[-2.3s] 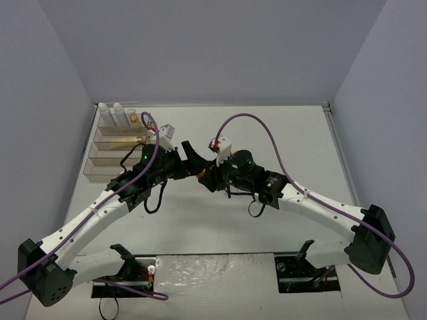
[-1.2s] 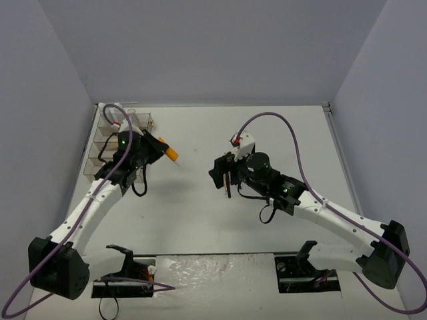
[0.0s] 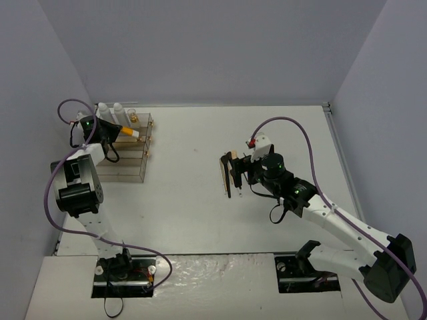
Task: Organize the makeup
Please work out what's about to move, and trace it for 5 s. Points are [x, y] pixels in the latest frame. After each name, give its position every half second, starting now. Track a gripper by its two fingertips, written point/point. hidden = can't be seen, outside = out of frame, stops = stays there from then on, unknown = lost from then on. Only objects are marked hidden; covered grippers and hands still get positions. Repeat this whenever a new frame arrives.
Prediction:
beige tube with gold cap: [236, 163] [236, 163] [236, 163] [236, 163] [236, 163] [236, 163] [236, 159] [228, 148] [204, 153] [181, 159] [175, 160]
robot's left gripper: [119, 129]/[120, 127] [114, 134]/[119, 125] [95, 135]/[109, 119] [122, 156]/[148, 153] [118, 171]/[145, 171] [116, 172]/[144, 171] [117, 172]/[144, 172] [134, 166]/[159, 164] [171, 156]/[190, 152] [180, 159]/[186, 157] [181, 160]/[183, 159]
robot's right gripper: [231, 170]/[254, 160] [231, 172]/[254, 162] [235, 174]/[254, 167] [239, 174]/[246, 172] [239, 170]/[244, 168] [238, 170]/[242, 169] [238, 170]/[242, 169] [230, 154]/[233, 153] [194, 173]/[197, 171] [188, 172]/[191, 169] [183, 175]/[198, 163]

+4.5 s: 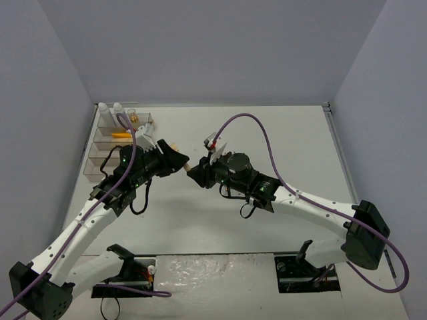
beige tube with gold cap: [181, 159] [175, 160] [150, 153] [127, 138] [121, 127] [123, 129] [125, 130] stops
robot's left gripper: [180, 159]/[187, 157] [181, 160]/[183, 159] [149, 151]/[151, 150] [123, 137]/[124, 134] [120, 126]/[120, 124] [120, 132]/[121, 127] [120, 138]/[121, 126] [95, 132]/[114, 115] [135, 173]/[159, 171] [127, 174]/[152, 172] [125, 174]/[151, 172]
robot's right gripper: [188, 172]/[191, 169] [184, 175]/[197, 164] [206, 174]/[227, 161] [231, 170]/[254, 160] [234, 171]/[258, 160] [235, 172]/[259, 160] [237, 171]/[262, 161] [245, 171]/[267, 166] [257, 171]/[270, 170] [256, 176]/[266, 174] [254, 172]/[259, 171]

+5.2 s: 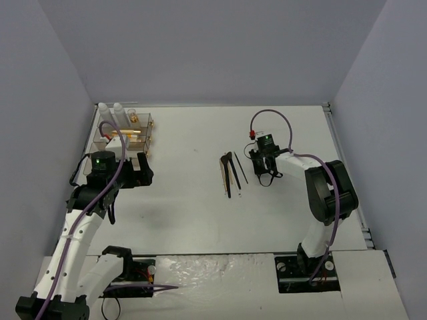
thin black makeup brush: [256, 167] [236, 165] [208, 165] [199, 167] [191, 165] [168, 155] [147, 153] [124, 151] [122, 153] [121, 162] [121, 162]
robot's left gripper: [126, 174]/[151, 173] [152, 172]/[172, 167] [181, 169]/[199, 165] [190, 163]/[199, 161] [197, 159]/[198, 159] [176, 150]/[177, 150] [120, 148]/[120, 147] [115, 148]/[116, 147] [114, 147]/[114, 145] [114, 149]/[114, 144] [97, 140]/[108, 119]
robot's right gripper: [256, 171]/[257, 171] [245, 163]/[246, 163] [211, 171]/[212, 170] [201, 173]/[202, 173] [199, 174]/[200, 173] [198, 176]/[218, 166] [227, 169]/[250, 163] [233, 174]/[256, 166] [235, 175]/[259, 167] [237, 175]/[260, 167] [245, 174]/[264, 170]

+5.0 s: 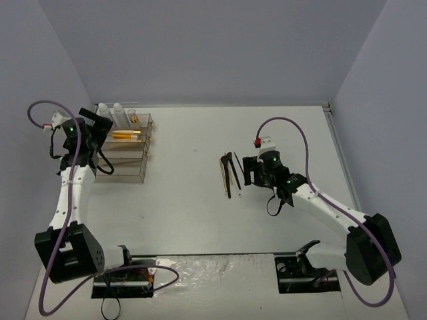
thin black makeup brush: [241, 167] [241, 167] [241, 167] [242, 167] [240, 165] [224, 161] [221, 162] [212, 159] [152, 150] [121, 148] [121, 151]
robot's left gripper: [97, 140]/[108, 119] [112, 151]/[137, 146] [125, 165]/[149, 163] [129, 164]/[153, 162] [173, 162]/[193, 161] [202, 156]/[221, 154] [219, 153]/[221, 153] [215, 150]/[216, 150] [128, 137]/[129, 136] [112, 147]/[112, 146] [111, 148]/[111, 147]
robot's right gripper: [245, 174]/[264, 170] [241, 174]/[252, 171] [241, 173]/[248, 171] [244, 168]/[245, 168] [238, 159]/[239, 159] [224, 164]/[225, 163] [221, 166]/[222, 165] [216, 169]/[235, 161] [227, 170]/[249, 163] [238, 170]/[261, 164] [239, 171]/[261, 164]

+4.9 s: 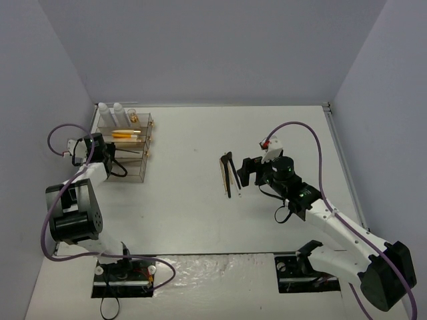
medium black makeup brush: [234, 169] [234, 169] [234, 169] [234, 169] [235, 169] [235, 167] [235, 163] [235, 159] [217, 164] [207, 166] [206, 165]
robot's left gripper: [111, 147]/[111, 146] [111, 151]/[111, 147] [106, 156]/[110, 137] [101, 146]/[125, 135] [122, 166]/[147, 164] [122, 166]/[147, 164] [128, 167]/[152, 165] [153, 165]/[174, 164] [191, 168]/[209, 167] [201, 159]/[209, 157] [208, 159]/[210, 159]
robot's right gripper: [238, 171]/[261, 164] [239, 172]/[261, 165] [238, 174]/[259, 168] [235, 170]/[247, 167] [232, 166]/[239, 164] [235, 168]/[239, 167] [242, 173]/[245, 173] [241, 168]/[243, 167] [214, 170]/[216, 170] [208, 172]/[210, 171] [208, 171]/[210, 170]

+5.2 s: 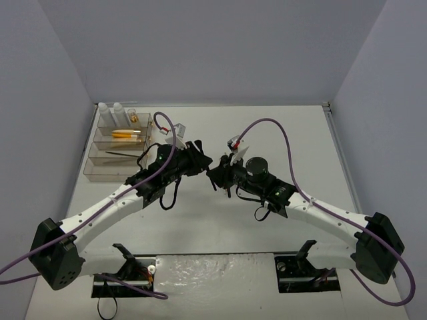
medium black makeup brush: [206, 165] [171, 156] [125, 151] [121, 149] stops
large black powder brush: [227, 175] [227, 175] [227, 175] [227, 175] [227, 175] [227, 175] [227, 175] [227, 175] [226, 174] [225, 172] [218, 161]
robot's left gripper: [208, 159]/[211, 159] [172, 146]/[174, 145] [118, 147]/[119, 144] [114, 147]/[115, 145] [113, 149]/[114, 144] [112, 152]/[113, 139] [102, 145]/[121, 129] [126, 173]/[150, 168] [126, 174]/[149, 169] [126, 174]/[149, 170] [147, 169]/[167, 162]
robot's right gripper: [208, 172]/[210, 170] [209, 174]/[230, 165] [220, 176]/[242, 167] [232, 175]/[254, 167] [232, 176]/[253, 168] [233, 178]/[254, 170] [231, 181]/[242, 177] [228, 185]/[234, 184] [229, 185]/[232, 184] [229, 184]/[231, 183] [223, 174]/[225, 173]

